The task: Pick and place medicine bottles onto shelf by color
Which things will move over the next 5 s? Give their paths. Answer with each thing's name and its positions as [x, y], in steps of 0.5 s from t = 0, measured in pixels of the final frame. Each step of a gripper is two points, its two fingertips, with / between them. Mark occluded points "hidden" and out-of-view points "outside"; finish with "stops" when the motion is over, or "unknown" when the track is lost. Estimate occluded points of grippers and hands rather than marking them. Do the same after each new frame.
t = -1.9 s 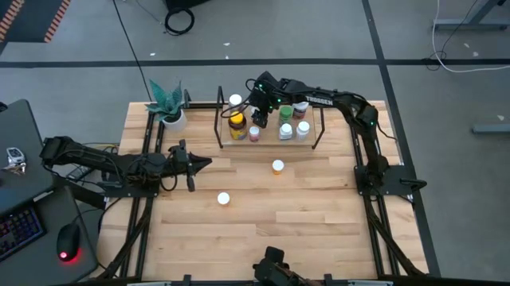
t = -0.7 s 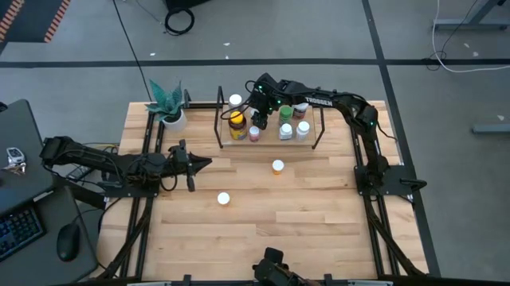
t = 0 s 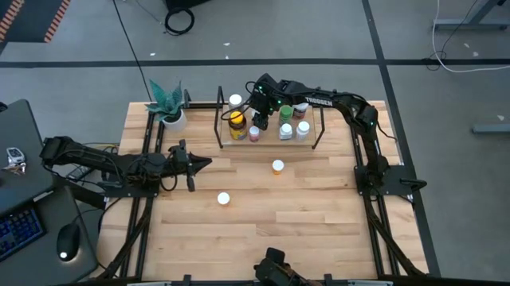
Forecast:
robot's right gripper: [252, 121]/[255, 113] [252, 119]/[255, 110] [252, 113]/[256, 102] [256, 125]/[259, 114] [257, 144]/[259, 131] [260, 157]/[262, 145] [269, 169]/[270, 156] [274, 173]/[275, 158] [274, 173]/[276, 159] [274, 171]/[276, 160] [270, 168]/[272, 157]

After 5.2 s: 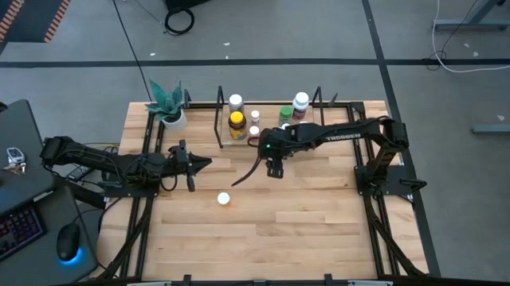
orange pill bottle with white cap: hidden [272, 133] [270, 119] [268, 116] [268, 116] [268, 117] hidden [268, 118] stops
robot's right gripper: [266, 164]/[268, 153] [265, 139]/[267, 128] [265, 121]/[267, 110] [264, 121]/[266, 111] [264, 122]/[266, 112] [263, 122]/[267, 108] [256, 126]/[260, 109] [261, 136]/[264, 119] [275, 160]/[278, 142] [289, 166]/[290, 147] [309, 166]/[308, 148]

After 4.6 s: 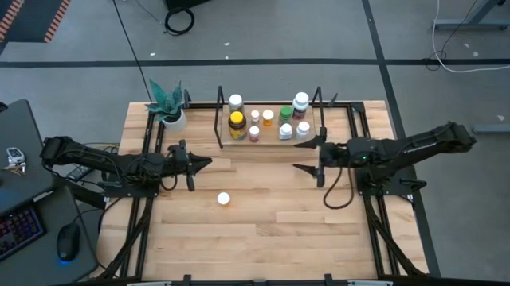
orange pill bottle with white cap: [224, 199] [224, 199] [224, 199] [224, 199] [224, 199] [224, 199] [224, 199] [224, 199] [226, 197] [232, 189] [238, 182]
robot's left gripper: [212, 159]/[212, 160] [212, 159]/[212, 161] [216, 160]/[217, 161] [224, 166]/[225, 173] [225, 173]/[226, 185] [214, 188]/[215, 206] [223, 190]/[224, 209] [227, 191]/[226, 210] [228, 194]/[227, 208] [229, 194]/[228, 204] [236, 183]/[236, 193]
robot's right gripper: [292, 164]/[294, 146] [312, 169]/[310, 151] [320, 174]/[316, 157] [319, 173]/[317, 159] stops

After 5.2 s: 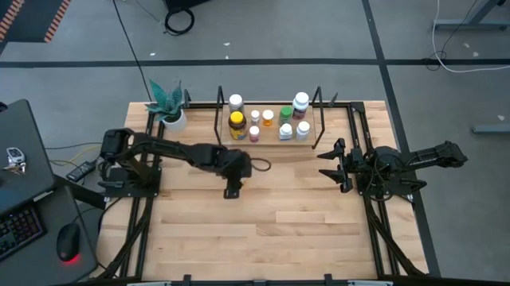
orange pill bottle with white cap: [240, 180] hidden hidden [271, 138] [269, 134] [269, 133] [269, 133] [269, 133] [269, 133] hidden [269, 133]
robot's left gripper: [243, 176]/[242, 186] [263, 158]/[262, 167] [273, 148]/[272, 158] [274, 136]/[274, 145] [273, 129]/[273, 138] [272, 132]/[271, 141] [271, 129]/[271, 140] [272, 128]/[271, 142] [277, 123]/[276, 138] [281, 118]/[281, 131] [263, 133]/[263, 142]

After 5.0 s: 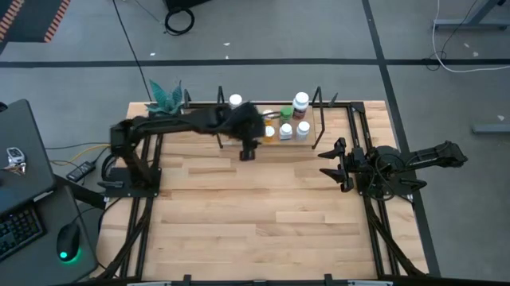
robot's left gripper: [263, 133]/[263, 142] [242, 144]/[242, 152] [226, 148]/[227, 156] [214, 152]/[215, 159] [205, 153]/[205, 158] [204, 158]/[204, 161] [197, 163]/[197, 163] stops

